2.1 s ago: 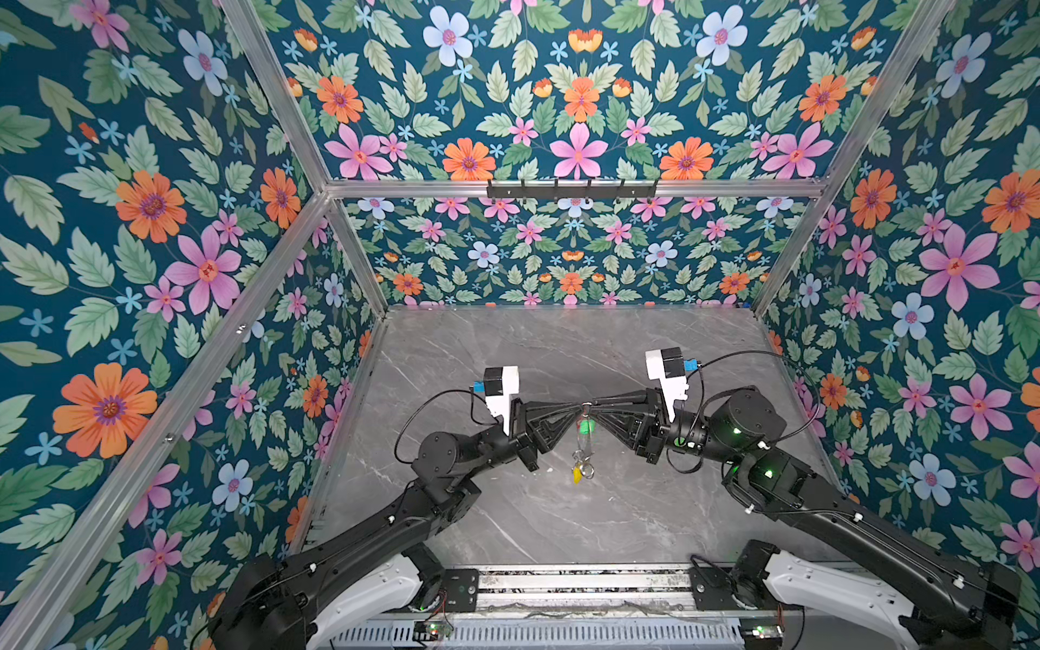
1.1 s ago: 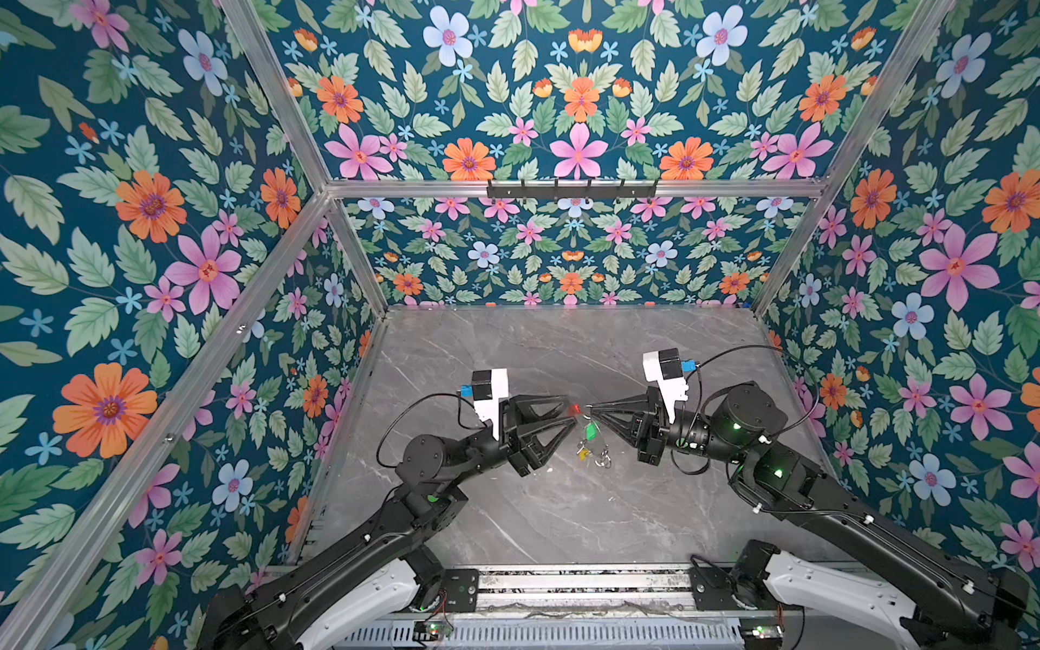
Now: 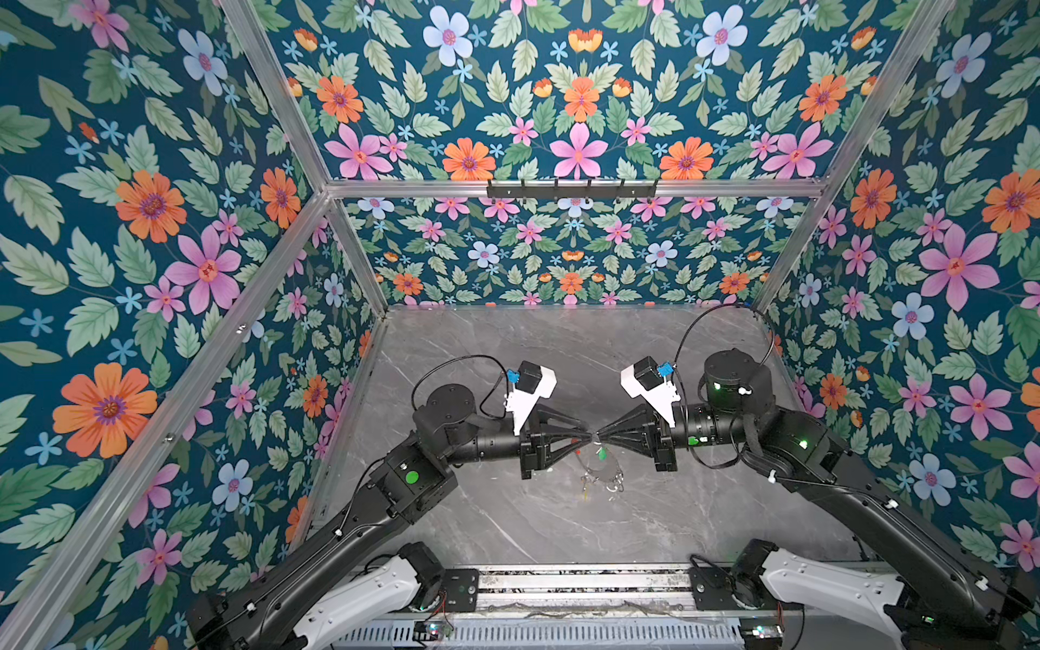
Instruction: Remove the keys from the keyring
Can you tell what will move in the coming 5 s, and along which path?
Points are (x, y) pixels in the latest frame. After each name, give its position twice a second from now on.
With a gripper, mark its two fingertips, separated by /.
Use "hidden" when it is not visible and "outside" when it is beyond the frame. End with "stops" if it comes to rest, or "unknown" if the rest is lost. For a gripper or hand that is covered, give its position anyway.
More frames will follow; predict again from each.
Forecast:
large metal keyring with red sleeve: (595, 457) (593, 458) (596, 457) (595, 457) (584, 438) (577, 428) stops
key with green tag: (603, 453) (596, 458) (598, 455) (596, 453) (593, 433) (588, 420) (584, 414) (585, 411) (584, 412) (585, 415) (587, 431)
key with yellow tag: (587, 476) (579, 484) (593, 481) (593, 481) (586, 458) (579, 459) (574, 477) (579, 457) (579, 456) (581, 457) (574, 450)
robot's left gripper: (588, 428)/(591, 438) (590, 432)/(593, 439) (593, 436)/(594, 439) (593, 439)/(593, 439) (585, 416)/(585, 416) (583, 406)/(583, 406) (580, 398)/(580, 398) (578, 391)/(578, 391) (579, 388)/(579, 388) (578, 399)/(578, 399) (578, 412)/(578, 412)
robot's right gripper: (600, 435)/(600, 435) (599, 435)/(599, 434) (597, 436)/(597, 435) (596, 436)/(597, 435) (606, 439)/(615, 415) (594, 435)/(601, 418) (591, 426)/(591, 425) (591, 422)/(592, 421) (590, 419)/(590, 418) (581, 434)/(584, 427) (591, 465)/(597, 441)

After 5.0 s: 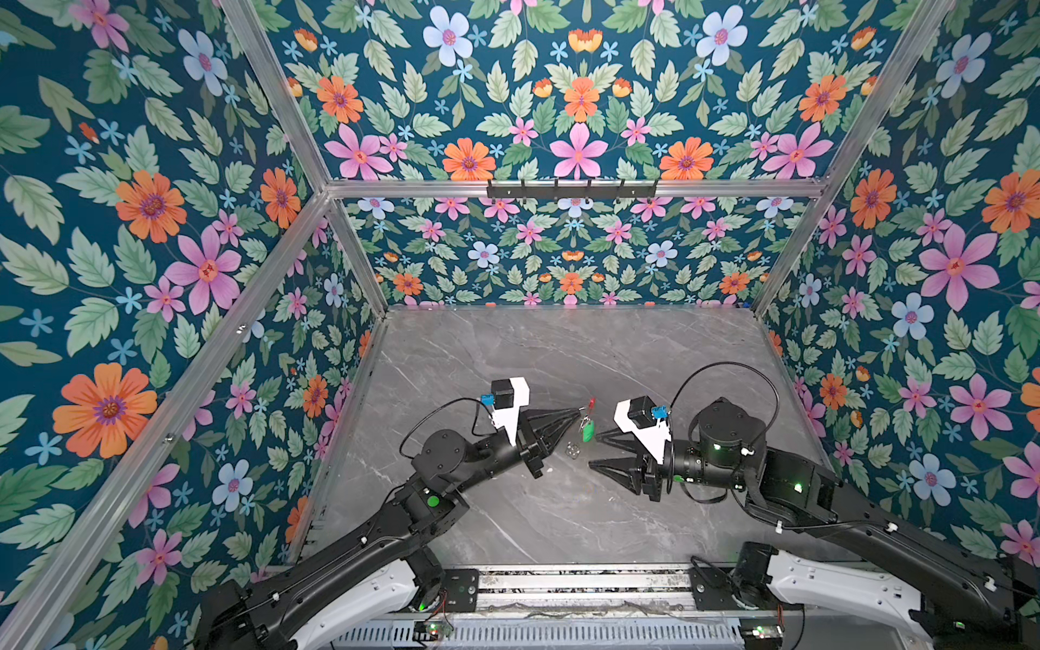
large metal keyring with red sleeve: (579, 424) (583, 461) (585, 445) (587, 447) (587, 461) (581, 455) (580, 467) (584, 465) (595, 460) (573, 464) (580, 460)
key with green tag: (587, 431) (590, 432) (593, 442) (591, 445) (596, 455) (589, 456) (585, 459) (588, 458) stops
key with yellow tag: (574, 445) (580, 520) (583, 466) (583, 457) (593, 517) (581, 481) (580, 507) (581, 500) (609, 481) (562, 489) (554, 486)
robot's left gripper: (579, 412)/(579, 412) (578, 421)/(578, 421) (583, 428)/(583, 428) (583, 430)/(583, 430) (583, 431)/(583, 431) (582, 433)/(582, 433) (582, 433)/(582, 433) (580, 437)/(580, 437) (581, 437)/(581, 437) (582, 435)/(582, 435) (582, 428)/(582, 440)
robot's right gripper: (590, 463)/(597, 439) (606, 455)/(613, 430) (597, 442)/(603, 421) (595, 441)/(597, 431) (600, 437)/(600, 436) (596, 435)/(596, 434) (589, 441)/(589, 440) (615, 456)/(620, 427) (592, 455)/(593, 434) (592, 443)/(593, 438) (594, 442)/(594, 441)

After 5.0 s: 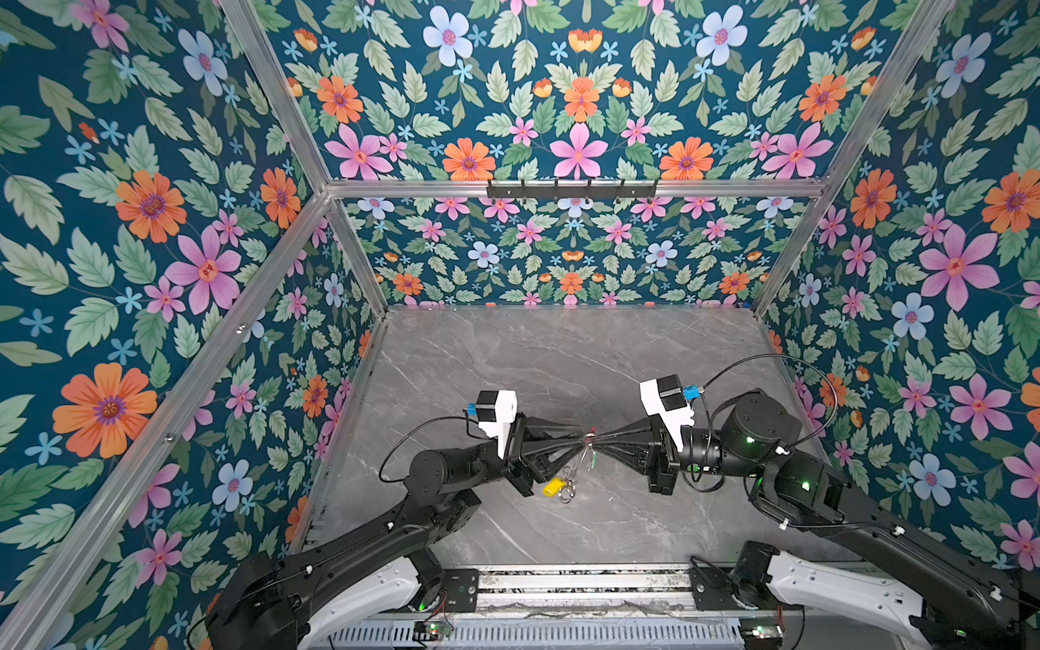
large metal keyring with red sleeve: (580, 460) (613, 435) (605, 461) (601, 453) (606, 463) (596, 469) (596, 468) (596, 451) stops
key with green tag: (593, 458) (616, 439) (611, 455) (611, 460) (609, 462) (606, 462) (606, 460) (602, 454) stops
key with yellow tag: (554, 486) (616, 461) (603, 513) (584, 470) (604, 486) (582, 494) (582, 497) (579, 462) (601, 489) (587, 478) (581, 473)
robot's left gripper: (582, 428)/(582, 440) (587, 410)/(596, 437) (597, 419)/(607, 441) (605, 437)/(607, 445) (606, 443)/(606, 443) (606, 444)/(606, 444) (602, 442)/(602, 442) (600, 435)/(600, 435) stops
robot's right gripper: (594, 442)/(594, 441) (614, 421)/(614, 421) (611, 440)/(611, 440) (609, 444)/(609, 444) (608, 444)/(608, 444) (607, 445)/(609, 436) (616, 444)/(619, 426) (613, 444)/(614, 427) (598, 457)/(602, 436) (597, 452)/(598, 444) (594, 458)/(594, 450)

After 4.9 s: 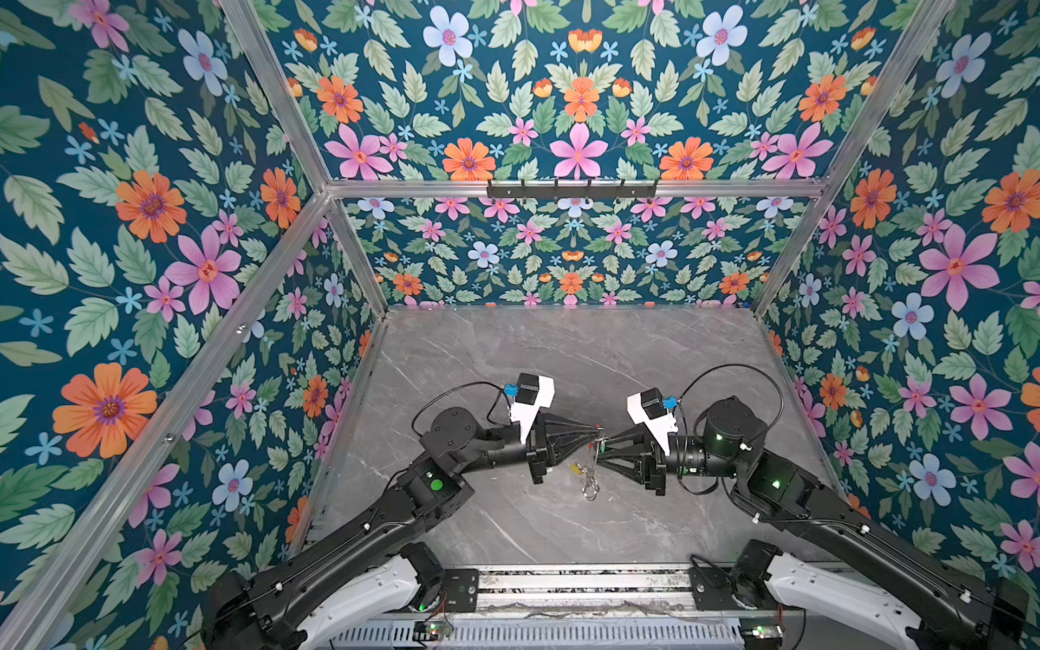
key with yellow tag: (580, 471) (583, 483) (582, 481) (589, 487) (577, 482) (576, 480) (581, 479) (593, 495) (587, 486) stops
robot's right gripper: (595, 457)/(595, 449) (592, 461)/(592, 453) (618, 452)/(620, 427) (598, 443)/(598, 426) (594, 442)/(593, 436) (592, 439)/(592, 438) (595, 441)/(595, 440) (602, 456)/(602, 455) (602, 452)/(602, 452) (601, 457)/(603, 445) (607, 450)/(610, 434)

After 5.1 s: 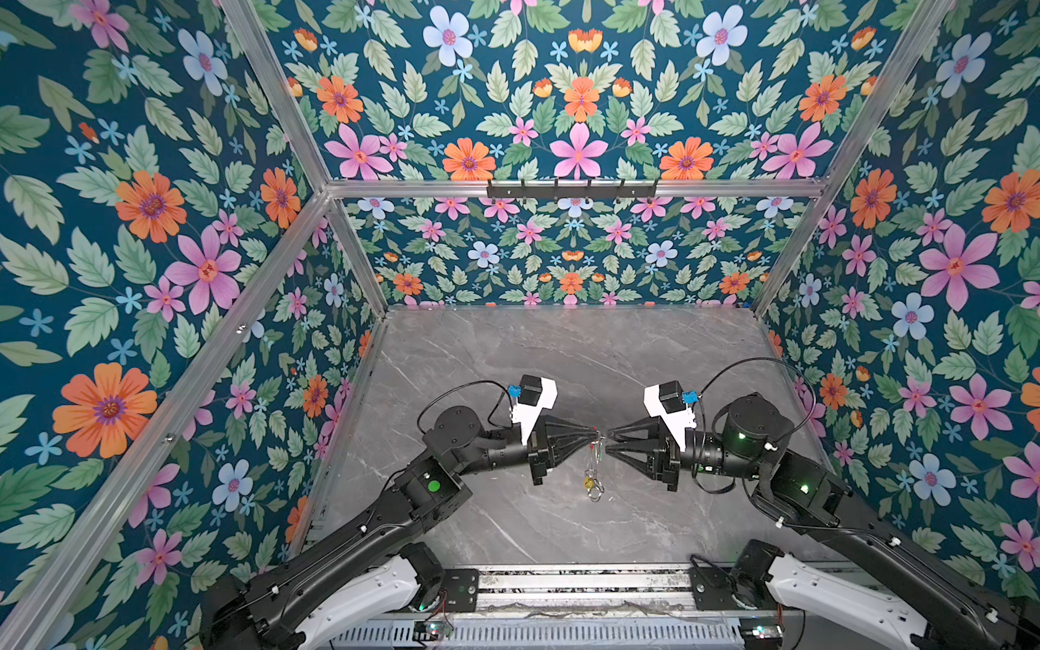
key with green tag: (598, 450) (598, 448) (593, 450) (592, 449) (591, 447) (593, 448) (603, 453) (610, 463) (611, 469) (607, 468) (600, 452)
key with yellow tag: (588, 483) (582, 479) (569, 486) (577, 476) (586, 467) (567, 478) (589, 480) (589, 488) (597, 494) (598, 495) (584, 480)
robot's left gripper: (597, 434)/(597, 434) (596, 433)/(596, 433) (595, 431)/(595, 431) (593, 431)/(593, 431) (590, 429)/(590, 429) (591, 426)/(591, 426) (581, 418)/(587, 437) (592, 434)/(598, 448) (601, 444)/(604, 452) (604, 449)/(604, 449) (595, 438)/(595, 438)

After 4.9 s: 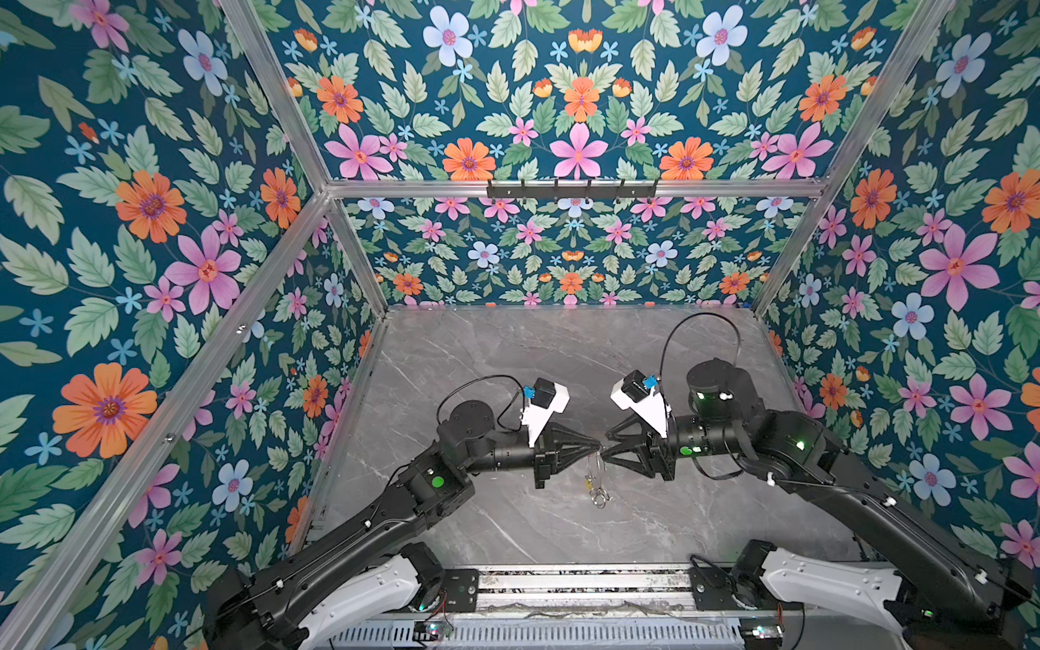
large metal keyring with red sleeve: (596, 468) (582, 447) (583, 448) (584, 449) (585, 451) (583, 455) (585, 457) (587, 457) (588, 458) (592, 459) (597, 460)
key with green tag: (601, 460) (596, 431) (597, 429) (598, 428) (596, 431) (592, 438) (589, 446) (590, 450) (591, 455) (597, 457) (603, 459)
key with yellow tag: (590, 486) (569, 465) (572, 465) (575, 466) (575, 469) (575, 476) (579, 480) stops
robot's left gripper: (599, 444)/(599, 444) (589, 425)/(589, 425) (591, 423)/(591, 423) (589, 422)/(589, 422) (587, 422)/(587, 422) (589, 425)/(589, 425) (586, 431)/(586, 431) (587, 434)/(587, 434) (588, 434)/(588, 434) (584, 424)/(588, 439) (586, 424)/(592, 438)
robot's right gripper: (603, 455)/(608, 437) (603, 440)/(610, 419) (594, 440)/(599, 423) (595, 431)/(595, 430) (591, 442)/(591, 441) (590, 446)/(590, 445) (615, 437)/(621, 416) (594, 443)/(593, 428) (590, 444)/(590, 439) (593, 440)/(593, 439) (602, 442)/(602, 441)

